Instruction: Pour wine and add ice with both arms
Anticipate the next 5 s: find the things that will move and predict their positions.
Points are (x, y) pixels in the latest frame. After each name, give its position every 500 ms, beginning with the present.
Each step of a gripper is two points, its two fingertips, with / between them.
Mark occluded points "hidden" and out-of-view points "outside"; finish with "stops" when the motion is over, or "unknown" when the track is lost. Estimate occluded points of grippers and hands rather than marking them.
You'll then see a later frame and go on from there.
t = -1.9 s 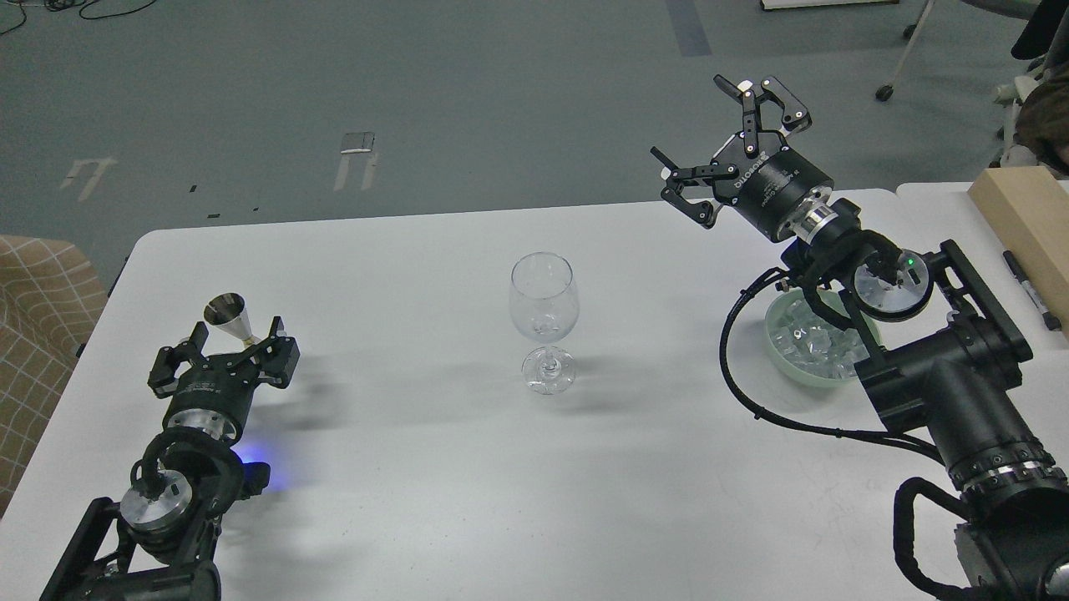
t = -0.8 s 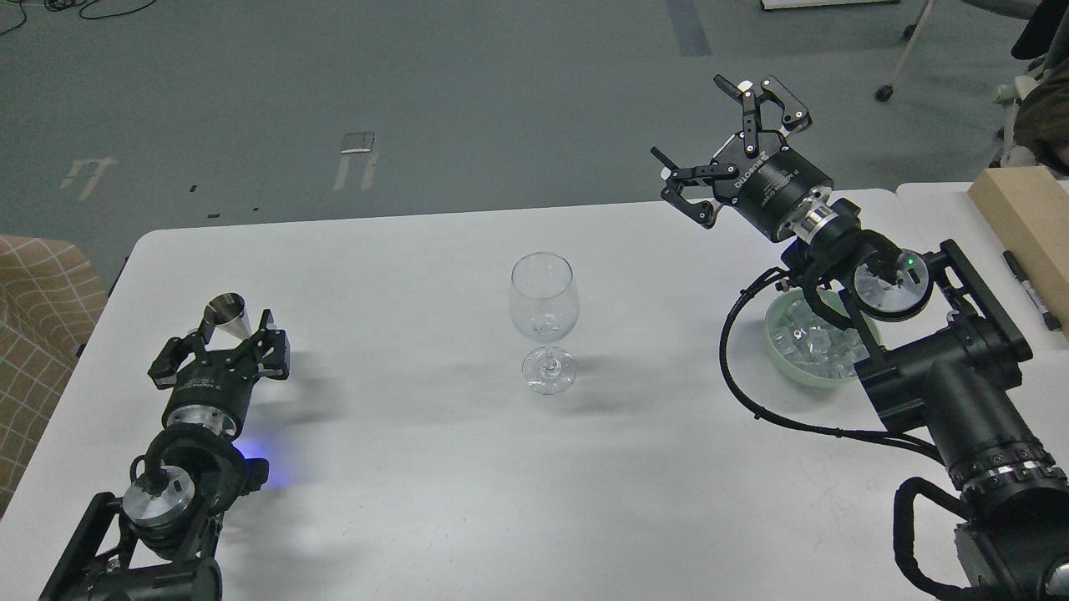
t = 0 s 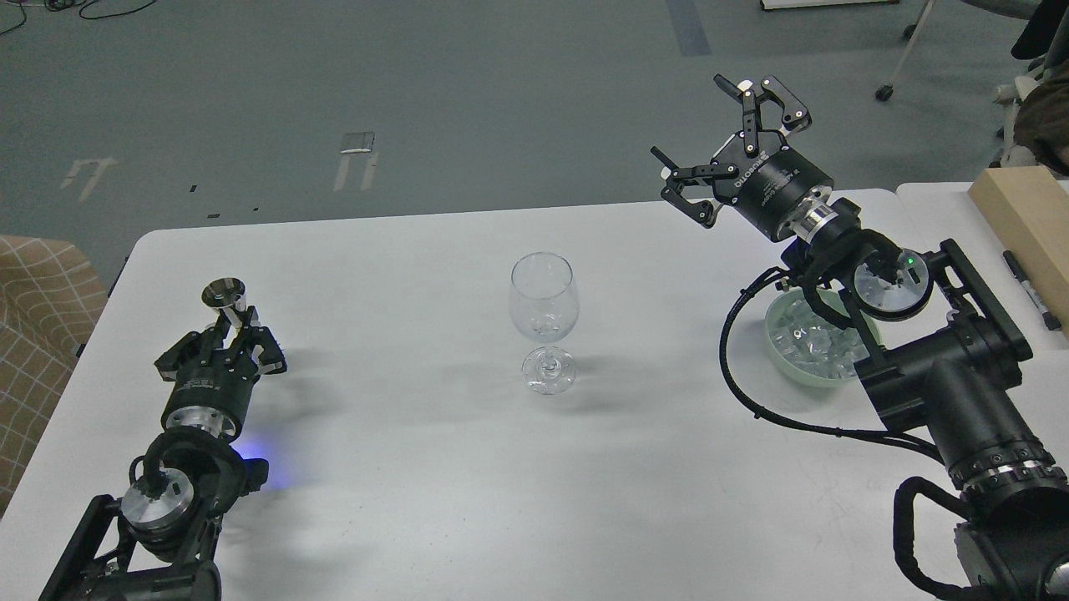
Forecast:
steel jigger: (236, 316) (232, 312) (215, 304) (197, 296) (181, 289) (208, 286) (230, 282) (260, 274) (287, 269) (315, 269) (334, 272)
robot's left gripper: (226, 313)/(247, 311) (225, 311)/(244, 309) (215, 303)/(228, 301) (188, 288)/(190, 287) (183, 282)/(183, 282) (201, 270)/(201, 270) (232, 272)/(232, 272) (266, 259)/(266, 259) (291, 252)/(291, 252) (322, 250)/(322, 250) (336, 256)/(336, 256)

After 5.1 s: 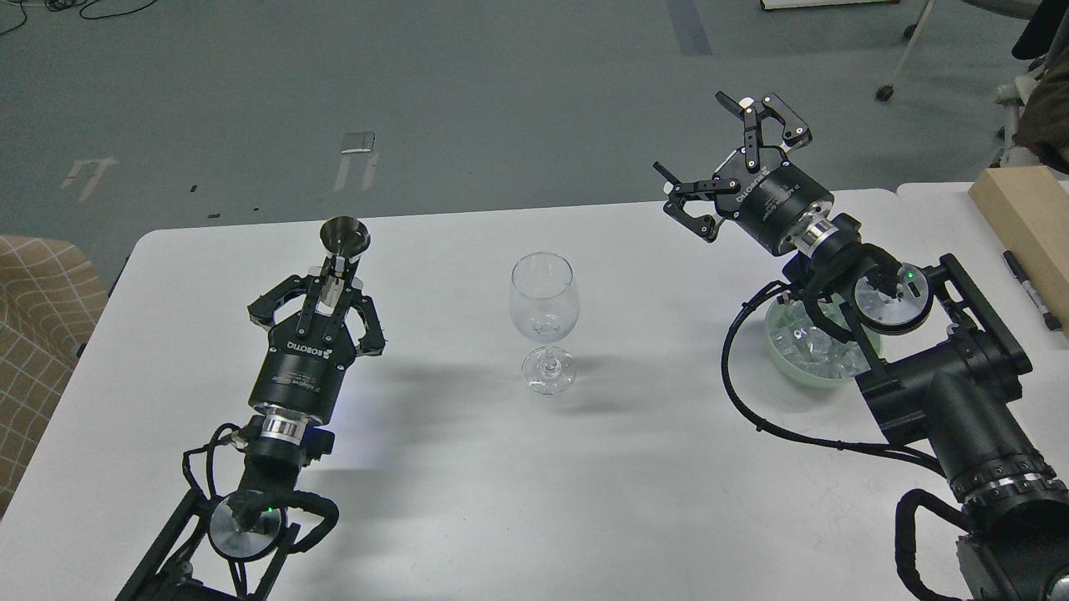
steel jigger: (337, 272) (376, 271) (390, 263) (386, 257) (389, 257) (393, 257) (391, 255) (415, 255) (424, 244) (428, 233) (433, 224)
robot's left gripper: (341, 255)/(341, 255) (386, 253)/(386, 253) (397, 247)/(397, 247) (394, 244)/(394, 244) (388, 237)/(388, 237) (400, 242)/(400, 242) (397, 239)/(397, 239) (424, 239)/(424, 239) (432, 229)/(432, 229) (435, 219)/(435, 219) (441, 210)/(441, 210)
robot's right gripper: (716, 100)/(659, 164) (717, 103)/(660, 166) (716, 104)/(659, 167) (717, 106)/(660, 169) (717, 109)/(661, 171) (720, 121)/(665, 181) (721, 126)/(665, 186) (725, 149)/(671, 206) (728, 168)/(675, 223) (732, 187)/(680, 240) (733, 192)/(682, 244)

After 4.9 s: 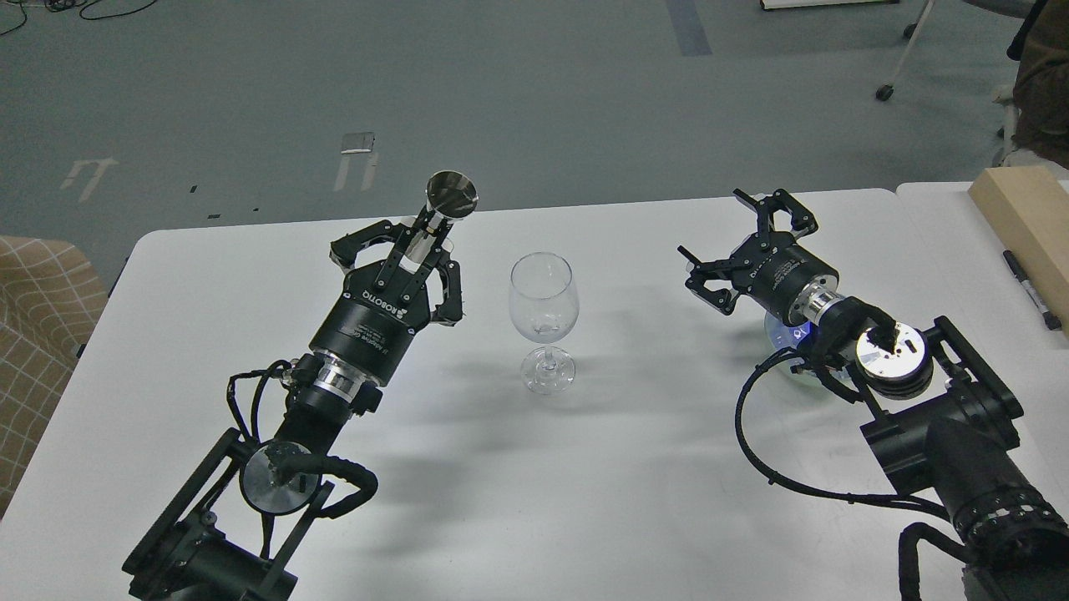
steel jigger: (433, 224) (436, 225) (444, 225) (462, 220) (500, 229) (489, 218) stops
robot's left gripper: (440, 210)/(440, 210) (444, 210)/(444, 210) (450, 210)/(450, 210) (471, 200)/(471, 200) (513, 215)/(513, 215) (495, 205)/(495, 205) stops
robot's right gripper: (734, 195)/(682, 246) (732, 175)/(680, 228) stops

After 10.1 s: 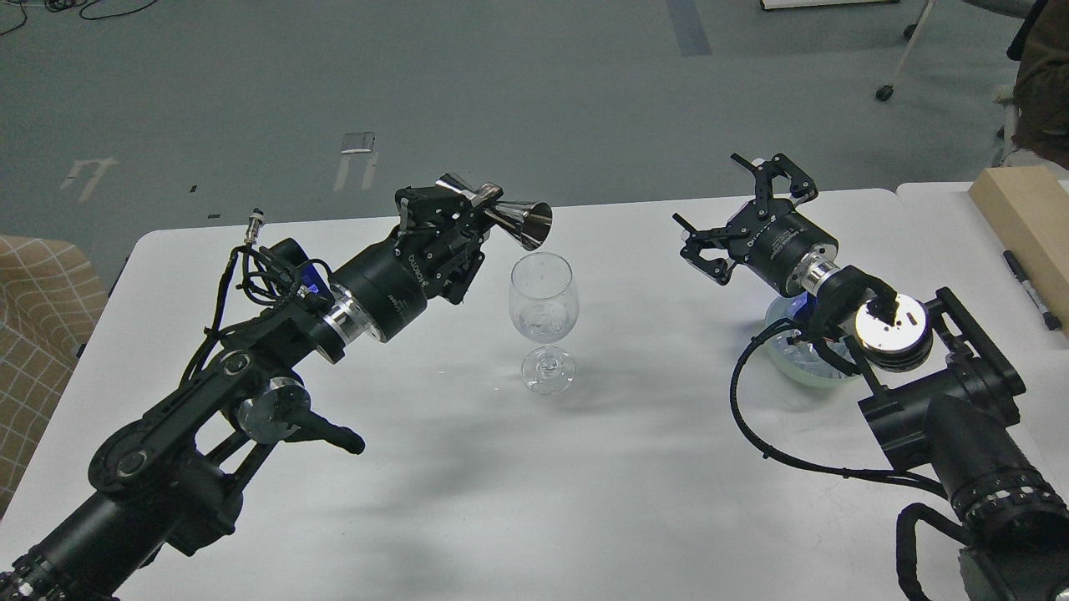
steel jigger: (494, 207) (495, 210) (496, 212) (492, 210) (496, 212) (499, 217) (498, 214) (486, 206) (463, 194) (423, 188) (350, 188)
robot's left gripper: (498, 197)/(498, 197) (499, 199)/(499, 199) (501, 201)/(501, 201) (497, 200)/(497, 200) (501, 201)/(501, 201) (506, 207)/(506, 207) (504, 204)/(504, 204) (488, 191)/(488, 191) (466, 181)/(466, 181) (426, 176)/(426, 176) (343, 180)/(343, 180)

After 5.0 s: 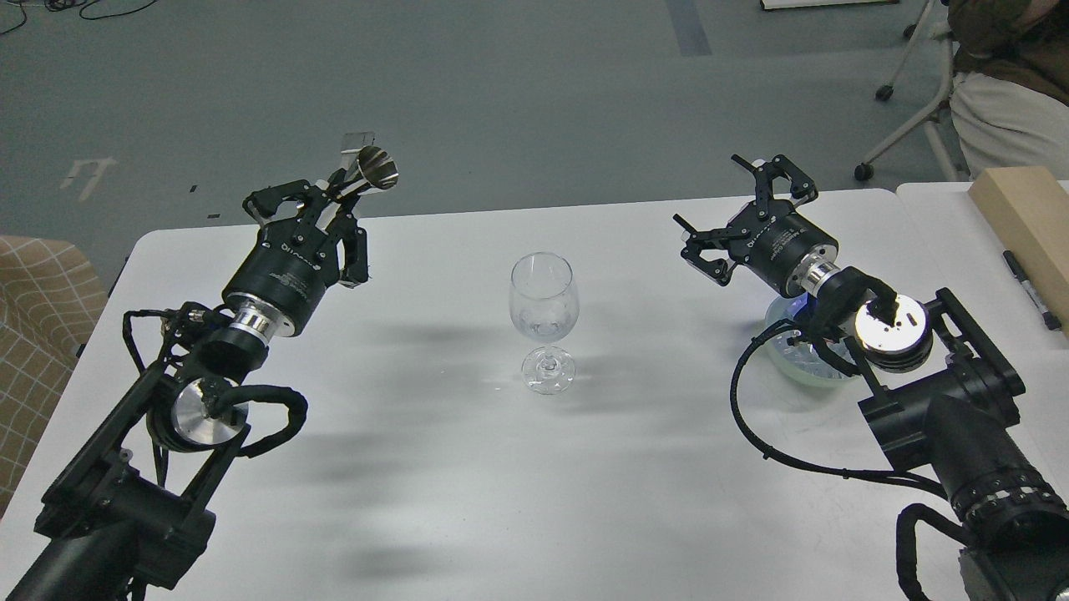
steel jigger: (352, 187) (300, 216) (272, 242) (256, 260) (245, 274) (244, 274) (242, 272) (233, 274) (232, 283) (235, 293) (237, 298)
robot's left gripper: (347, 180)/(347, 180) (285, 212)/(285, 212) (281, 250)/(281, 250) (251, 268)/(251, 268) (247, 270)/(247, 270) (247, 270)/(247, 270) (243, 268)/(246, 268) (231, 271)/(239, 271) (228, 282)/(243, 281) (221, 287)/(249, 286) (220, 289)/(251, 288)

